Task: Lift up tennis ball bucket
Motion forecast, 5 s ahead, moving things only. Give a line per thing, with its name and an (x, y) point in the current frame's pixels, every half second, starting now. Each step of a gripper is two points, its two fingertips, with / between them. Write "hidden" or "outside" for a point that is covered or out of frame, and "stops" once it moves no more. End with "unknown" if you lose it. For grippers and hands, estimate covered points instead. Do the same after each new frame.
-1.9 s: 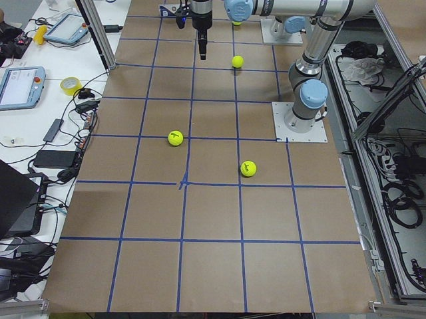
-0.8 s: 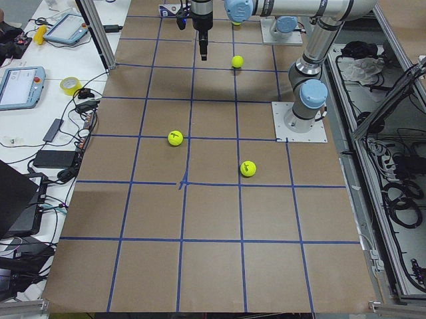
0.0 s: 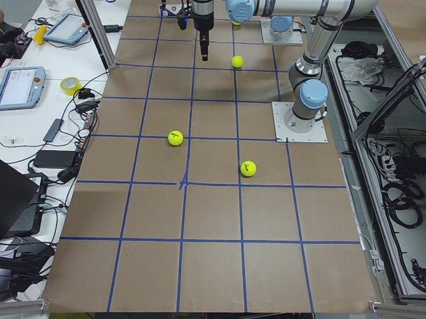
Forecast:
clear tennis ball can: (175, 11) (175, 11) (175, 11) (174, 10) (171, 9) (170, 14) (172, 34) (175, 53) (179, 67) (180, 71) (180, 71)
left gripper: (164, 11)/(164, 4) (164, 15)/(164, 7) (163, 15)/(164, 7) (162, 14)/(162, 7) (158, 13)/(159, 6) (157, 18)/(157, 12) (164, 41)/(157, 35) (177, 61)/(164, 58) (186, 75)/(171, 74) outside outside
right gripper: (204, 61)/(204, 54) (204, 61)/(204, 54) (204, 61)/(204, 54) (203, 60)/(203, 54) (202, 60)/(202, 54) (201, 61)/(201, 54) (202, 63)/(202, 56) (201, 65)/(201, 59) (200, 66)/(200, 59) (199, 66)/(199, 60) (196, 67)/(196, 60)

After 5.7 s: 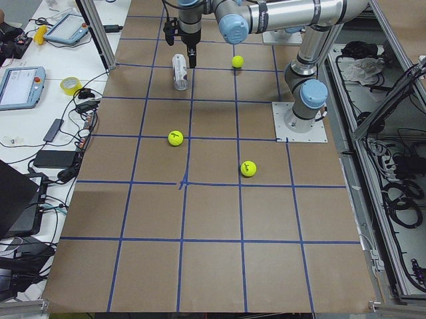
clear tennis ball can: (180, 72) (180, 72) (180, 72) (180, 72) (179, 71) (179, 70) (175, 68) (167, 65) stops
right gripper: (192, 68)/(192, 61) (180, 83)/(180, 76) (178, 88)/(178, 81) (177, 92)/(178, 85) (177, 90)/(178, 84) (178, 87)/(178, 82) (174, 79)/(174, 75) (164, 64)/(164, 61) (160, 56)/(160, 52) stops

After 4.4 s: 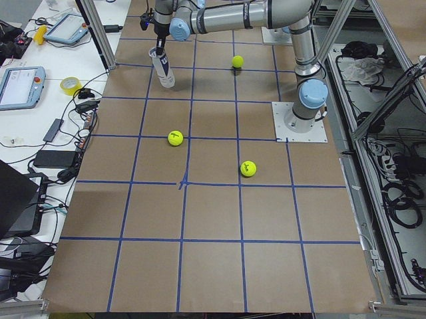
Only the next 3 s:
right gripper: (159, 54)/(160, 51) (161, 55)/(162, 51) (163, 55)/(164, 51) (165, 54)/(166, 50) (167, 49)/(168, 43) (176, 51)/(176, 45) (189, 58)/(189, 52)

